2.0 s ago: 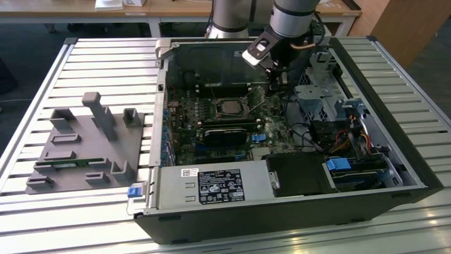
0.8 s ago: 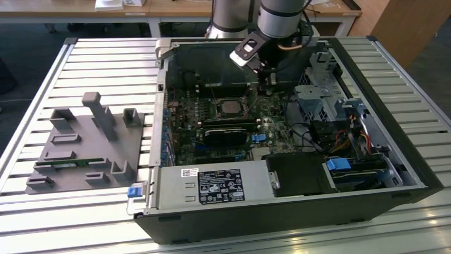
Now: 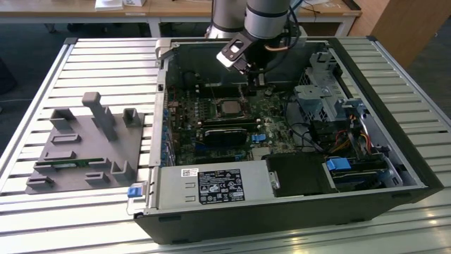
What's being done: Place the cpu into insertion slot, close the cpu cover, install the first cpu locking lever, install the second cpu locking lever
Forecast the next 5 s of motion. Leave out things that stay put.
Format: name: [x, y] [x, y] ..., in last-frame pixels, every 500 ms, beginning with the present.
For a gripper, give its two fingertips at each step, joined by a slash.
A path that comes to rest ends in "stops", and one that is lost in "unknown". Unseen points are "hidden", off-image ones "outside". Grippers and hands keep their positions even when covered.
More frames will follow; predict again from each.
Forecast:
first metal CPU locking lever: [244, 101] [242, 102] [241, 103] [239, 105] [237, 106] [236, 107] [236, 108] [235, 108] stops
gripper: [250, 100]/[250, 99] [248, 100]/[248, 100] [244, 102]/[244, 102] [237, 104]/[237, 103] [235, 106]/[235, 106] [233, 107]/[233, 107] [230, 107]/[230, 107] [230, 107]/[230, 107] [230, 108]/[230, 107] [229, 108]/[229, 108] [226, 109]/[226, 109]

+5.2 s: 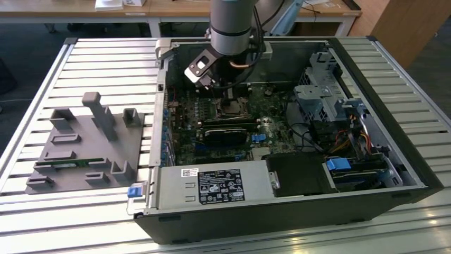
gripper: [226, 110]/[225, 110] [225, 111]/[225, 111] [225, 112]/[225, 112] [226, 111]/[226, 111] [226, 110]/[226, 109] [229, 109]/[229, 109] [232, 109]/[232, 109] [232, 109]/[232, 109] [232, 108]/[232, 108] [233, 105]/[233, 105] [233, 100]/[233, 100]

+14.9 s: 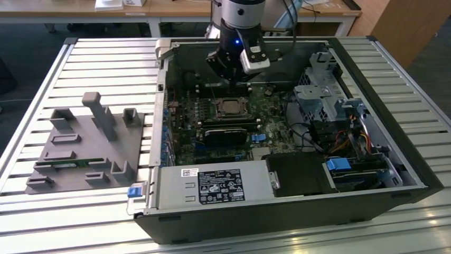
gripper: [232, 96]/[232, 96] [233, 96]/[232, 96] [232, 97]/[232, 97] [229, 97]/[228, 97] [223, 98]/[223, 98] [219, 98]/[219, 98] [215, 98]/[215, 98] [212, 98]/[212, 98] [210, 97]/[210, 97] [209, 96]/[208, 96] [207, 94]/[206, 94]

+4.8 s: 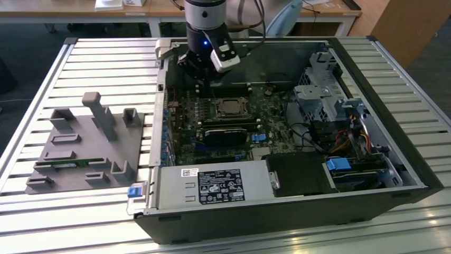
second metal CPU locking lever: [213, 92] [213, 92] [213, 92] [213, 92] [214, 91] [215, 90] [219, 91] [224, 93] stops
gripper: [207, 95]/[207, 95] [206, 93]/[206, 93] [205, 91]/[205, 91] [207, 90]/[206, 90] [210, 90]/[209, 90] [211, 90]/[211, 90] [216, 90]/[215, 90] [223, 91]/[223, 91] stops

